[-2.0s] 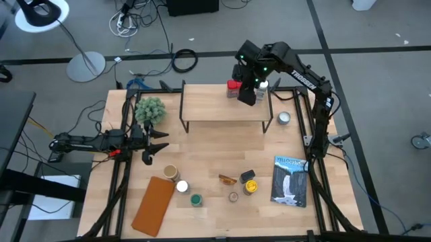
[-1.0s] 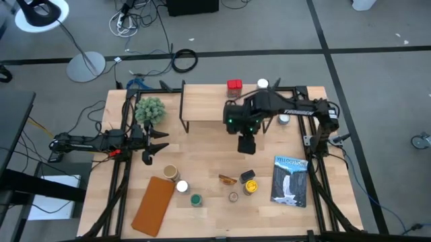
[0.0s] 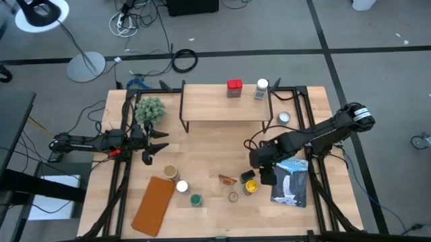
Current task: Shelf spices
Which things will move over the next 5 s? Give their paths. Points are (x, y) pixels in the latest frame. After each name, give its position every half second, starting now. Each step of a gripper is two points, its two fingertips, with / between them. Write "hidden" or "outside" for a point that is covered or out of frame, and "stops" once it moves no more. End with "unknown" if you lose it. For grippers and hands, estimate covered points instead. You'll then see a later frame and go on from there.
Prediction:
black spice tin: (247, 177) (247, 177) (247, 177) (247, 177) (247, 177) (247, 177) (246, 177) hidden hidden hidden (234, 101)
robot's right gripper: (259, 173)/(259, 166) (254, 171)/(253, 164) (255, 171)/(253, 164) (257, 171)/(255, 157) (250, 178)/(246, 165) (249, 184)/(245, 171) (246, 180)/(244, 171) (243, 166)/(241, 160) (236, 114)/(235, 108) (233, 105)/(232, 100) (234, 105)/(233, 100)

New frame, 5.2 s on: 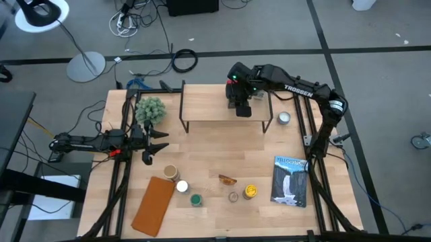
robot's left gripper: (169, 135)/(169, 144) (169, 135)/(169, 144) (169, 136)/(169, 144) (169, 136)/(169, 144) (164, 136)/(164, 136) (164, 132)/(164, 132) (175, 144)/(175, 144) (174, 156)/(174, 156) (171, 168)/(171, 168) (174, 169)/(174, 169) (176, 160)/(181, 168)
robot's right gripper: (233, 107)/(233, 97) (234, 106)/(233, 95) (231, 98)/(231, 87) (227, 105)/(228, 98) (191, 129)/(191, 128) (190, 142)/(190, 142) (185, 144)/(185, 144) (187, 148)/(187, 148) (188, 153)/(188, 153) (188, 154)/(187, 152) (187, 153)/(185, 145)

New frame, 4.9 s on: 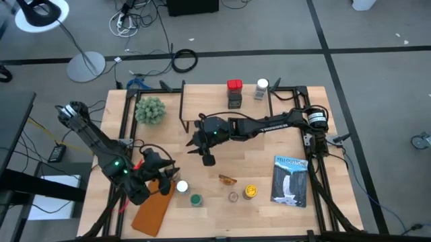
tan-lidded spice jar: (172, 173) (172, 173) (172, 173) (173, 173) (175, 171) (178, 169) (180, 166) (181, 165) (181, 165) (178, 160) (189, 147)
robot's left gripper: (176, 161)/(180, 168) (175, 169)/(180, 177) (171, 174)/(174, 181) (169, 183)/(173, 190) (168, 179)/(173, 186) (173, 171)/(178, 178) (175, 167)/(180, 173) (175, 166)/(181, 172) (175, 165)/(181, 171) (174, 159)/(180, 166) (181, 146)/(187, 152)
robot's right gripper: (188, 153)/(186, 147) (184, 154)/(182, 144) (186, 159)/(184, 150) (186, 166)/(183, 158) (185, 167)/(182, 159) (186, 168)/(183, 160) (187, 169)/(184, 161) (186, 168)/(184, 160) (185, 167)/(183, 159) (185, 161)/(183, 152) (192, 152)/(190, 144)

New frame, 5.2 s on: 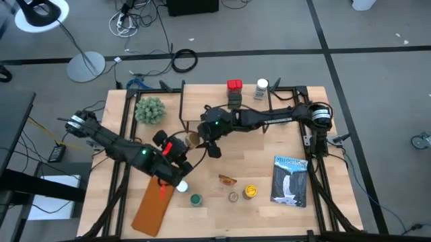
tan-lidded spice jar: (193, 141) (199, 123) (201, 108) (201, 101) (201, 99) (201, 99) (201, 99) (201, 99) (201, 98) (202, 96) (204, 92)
robot's left gripper: (185, 141)/(189, 147) (191, 122)/(196, 128) (198, 108)/(202, 114) (197, 100)/(201, 106) (198, 103)/(202, 108) (192, 107)/(196, 113) (186, 124)/(187, 125) (175, 128)/(175, 128) stops
robot's right gripper: (195, 148)/(193, 140) (203, 128)/(202, 119) (206, 112)/(206, 104) (207, 104)/(207, 96) (209, 106)/(210, 98) (218, 103)/(219, 95) (228, 124)/(229, 122) (213, 123)/(213, 123) (205, 124)/(205, 123) (200, 109)/(200, 109) (199, 100)/(199, 100)

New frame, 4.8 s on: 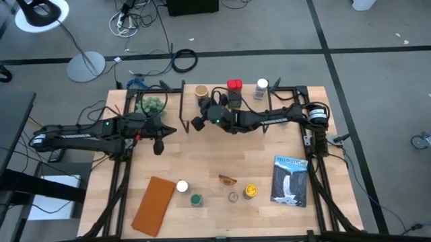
tan-lidded spice jar: (202, 95) (207, 87) stops
robot's left gripper: (177, 130)/(177, 130) (177, 130)/(177, 130) (177, 130)/(177, 130) (177, 130)/(177, 130) (177, 130)/(177, 130) (177, 130)/(177, 130) (177, 130)/(177, 130) (177, 129)/(177, 129) (178, 128)/(178, 129) (179, 122)/(181, 129) (184, 119)/(186, 130)
robot's right gripper: (198, 104)/(198, 104) (201, 94)/(201, 94) (200, 91)/(200, 91) (198, 88)/(198, 88) (206, 95)/(206, 95) (208, 94)/(208, 94) (208, 91)/(208, 91) (222, 115)/(222, 115) (238, 134)/(238, 134) (246, 158)/(246, 158) (255, 167)/(255, 167)

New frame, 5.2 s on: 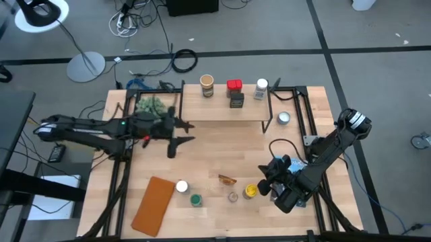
orange spice packet: (228, 179) (228, 179) (228, 179) (228, 179) (230, 171) (222, 136) (208, 106) (195, 89) stops
robot's left gripper: (195, 126)/(195, 137) (216, 153)/(214, 163) (226, 168)/(223, 178) (228, 172)/(225, 181) (227, 170)/(227, 170) (222, 133)/(222, 133) (197, 92)/(197, 92) (188, 81)/(188, 81) (188, 85)/(188, 85) stops

